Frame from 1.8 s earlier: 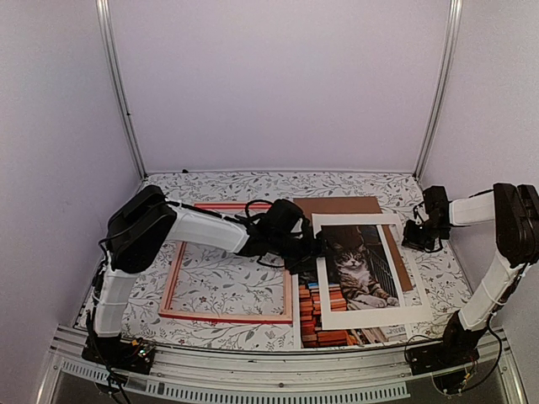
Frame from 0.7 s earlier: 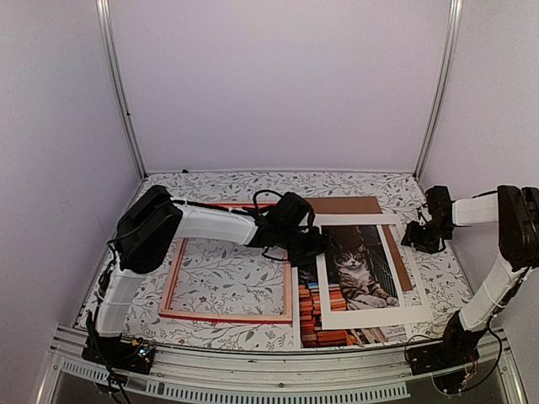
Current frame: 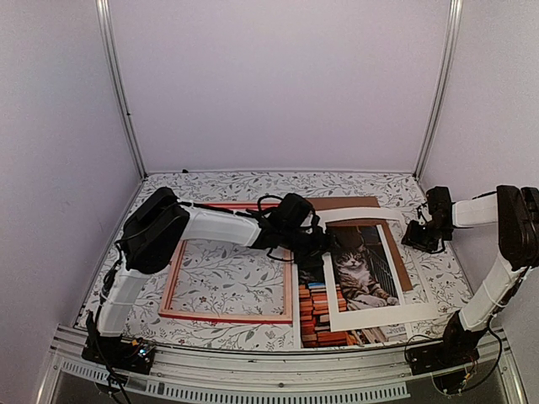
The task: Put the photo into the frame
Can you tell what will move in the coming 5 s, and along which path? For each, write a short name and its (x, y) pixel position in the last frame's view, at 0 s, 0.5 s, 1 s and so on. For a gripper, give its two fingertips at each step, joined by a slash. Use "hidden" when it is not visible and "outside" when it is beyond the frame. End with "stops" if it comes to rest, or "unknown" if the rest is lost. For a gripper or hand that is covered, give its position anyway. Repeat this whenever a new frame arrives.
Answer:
white mat board: (371, 263) (373, 259) (375, 257) (375, 256) (375, 251) (371, 232) (365, 219) (357, 223) (351, 226) (331, 237) (303, 246)
robot's left gripper: (322, 263)/(343, 249) (326, 261)/(346, 248) (329, 259)/(348, 248) (329, 259)/(348, 248) (326, 257)/(345, 248) (312, 247)/(334, 240) (309, 230)/(328, 224) (307, 219)/(320, 213) (309, 211)/(315, 207) (309, 216)/(309, 216) (266, 207)/(266, 207)
robot's right gripper: (402, 241)/(413, 246) (404, 242)/(411, 245) (405, 242)/(410, 244) (409, 241)/(411, 242) (415, 241)/(415, 241) (416, 228)/(416, 228) (407, 224)/(407, 224) (395, 222)/(396, 223) (392, 223)/(392, 223) (386, 223)/(395, 225) (374, 206)/(393, 211)

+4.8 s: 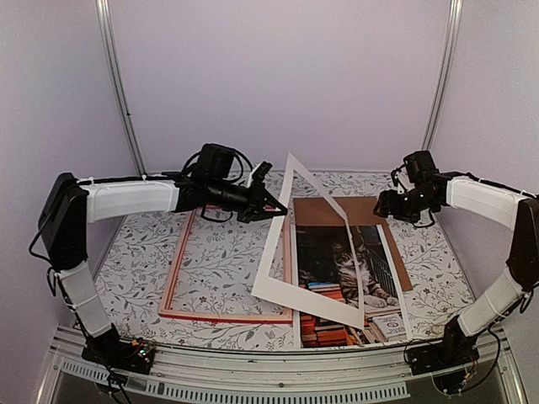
white mat board: (317, 245) (275, 250) (233, 254) stops
robot's left gripper: (285, 212)/(285, 212) (212, 210)/(212, 210) (189, 231)/(189, 231) (187, 232)/(187, 232) (188, 240)/(188, 240) (188, 236)/(188, 236) (190, 239)/(190, 239) (186, 238)/(194, 236) (176, 239)/(193, 235) (170, 220)/(191, 221) (178, 212)/(202, 215)
robot's right gripper: (374, 212)/(393, 216) (371, 212)/(390, 217) (366, 218)/(384, 222) (365, 219)/(383, 223) (365, 220)/(382, 224) (365, 220)/(382, 224) (364, 221)/(382, 225) (364, 222)/(381, 225) (364, 222)/(382, 225) (370, 226)/(390, 230) (371, 234)/(392, 239)

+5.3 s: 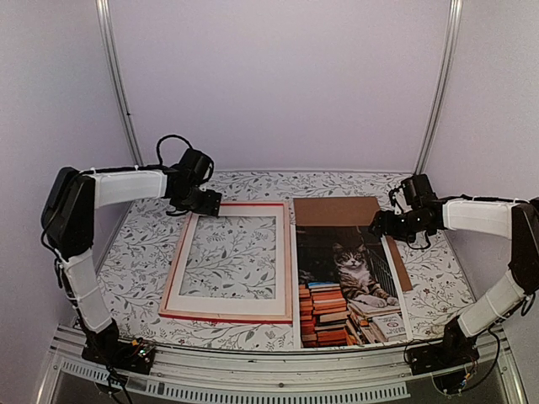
robot's left gripper: (192, 205)/(217, 209) (196, 212)/(219, 214) (199, 215)/(220, 214) (196, 217)/(217, 215) (192, 224)/(214, 222) (192, 225)/(214, 223) (190, 217)/(213, 214) (219, 213)/(246, 214) (282, 256)/(307, 265) (306, 271)/(332, 282) (294, 273)/(320, 284)
robot's right gripper: (369, 229)/(391, 234) (369, 227)/(390, 232) (368, 227)/(390, 232) (368, 227)/(389, 232) (368, 228)/(389, 233) (368, 231)/(390, 236) (375, 238)/(397, 242) (380, 257)/(398, 263) (379, 261)/(396, 269) (376, 259)/(395, 268) (377, 263)/(397, 272)

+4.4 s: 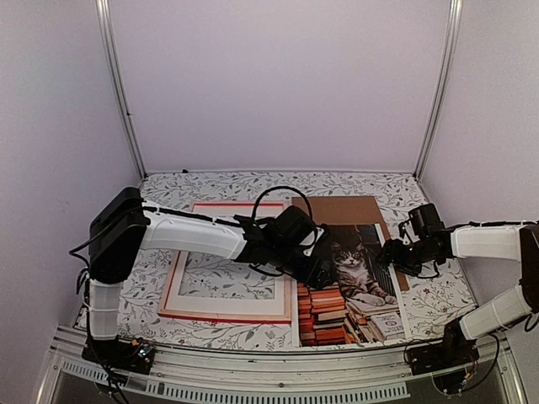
white mat board: (232, 257) (226, 255) (221, 254) stops
red wooden picture frame: (232, 258) (227, 256) (222, 255) stops
robot's left gripper: (308, 271)/(333, 282) (296, 274)/(322, 285) (280, 275)/(306, 286) (284, 280)/(310, 291) (289, 286)/(313, 295) (289, 287)/(311, 291) (286, 286)/(306, 286) (286, 287)/(306, 283) (286, 278)/(305, 272) (286, 272)/(304, 263) (290, 267)/(306, 256)
robot's right gripper: (376, 260)/(394, 268) (377, 262)/(397, 270) (376, 274)/(398, 283) (385, 281)/(408, 290) (384, 288)/(404, 296) (383, 292)/(398, 298) (380, 293)/(393, 298) (380, 293)/(393, 298) stops

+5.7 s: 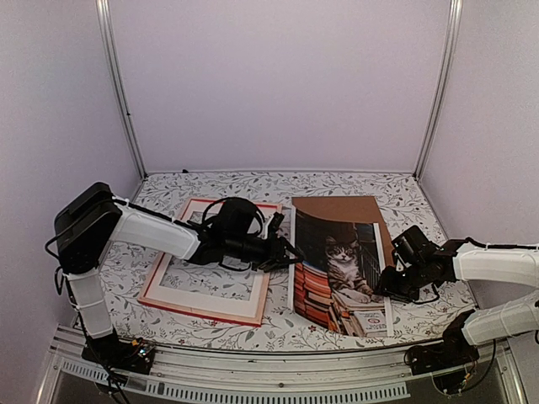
cat photo print: (335, 275) (336, 269) (301, 209) (230, 151) (226, 176) (241, 204) (256, 226) (271, 247) (274, 248) (278, 246) (284, 246)
robot's left gripper: (294, 263)/(302, 259) (297, 261)/(297, 261) (272, 206)/(272, 206) (199, 148)/(199, 148) (225, 178)/(225, 178) (277, 233)/(277, 233) (302, 251)/(302, 251) (309, 258)/(309, 258) (305, 260)/(317, 265) (281, 246)/(297, 253) (197, 212)/(216, 211)
robot's right gripper: (374, 292)/(388, 296) (373, 283)/(392, 289) (374, 239)/(397, 247) (361, 224)/(386, 229) (355, 225)/(379, 229) (355, 208)/(379, 218) (334, 205)/(353, 219) (321, 213)/(338, 227) (324, 225)/(332, 231) (332, 232)/(332, 232) (324, 217)/(324, 217)

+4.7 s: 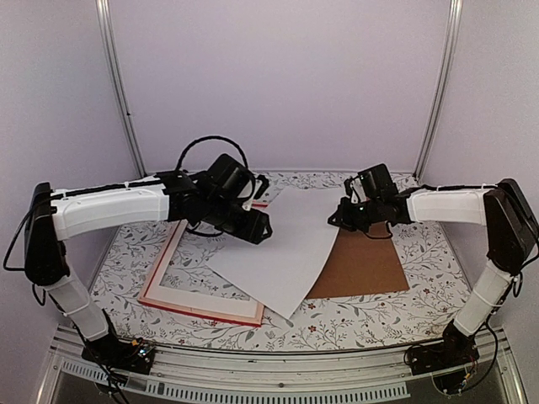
white mat board: (217, 253) (217, 253) (219, 254) (221, 255) (229, 258) (237, 260) stops
cat photo print: (280, 245) (286, 247) (290, 248) (292, 248) (285, 241) (278, 234) (260, 218) (229, 205) (218, 228) (234, 248) (241, 257)
red wooden picture frame: (218, 254) (218, 254) (220, 255) (222, 256) (229, 258) (237, 261) stops
robot's left gripper: (252, 228)/(270, 234) (174, 215)/(196, 211) (159, 236)/(180, 227) (171, 247)/(189, 237) (182, 259)/(199, 250) (167, 238)/(188, 229) (150, 214)/(173, 204) (132, 207)/(154, 194) (115, 205)/(137, 190) (123, 212)/(145, 199) (129, 216)/(150, 203)
robot's right gripper: (330, 222)/(330, 222) (330, 217)/(330, 217) (334, 217)/(334, 217) (334, 217)/(334, 217) (328, 210)/(328, 210) (308, 195)/(308, 195) (277, 177)/(277, 177) (248, 155)/(248, 155) (251, 179)/(251, 179) (275, 218)/(275, 218) (277, 222)/(278, 223)

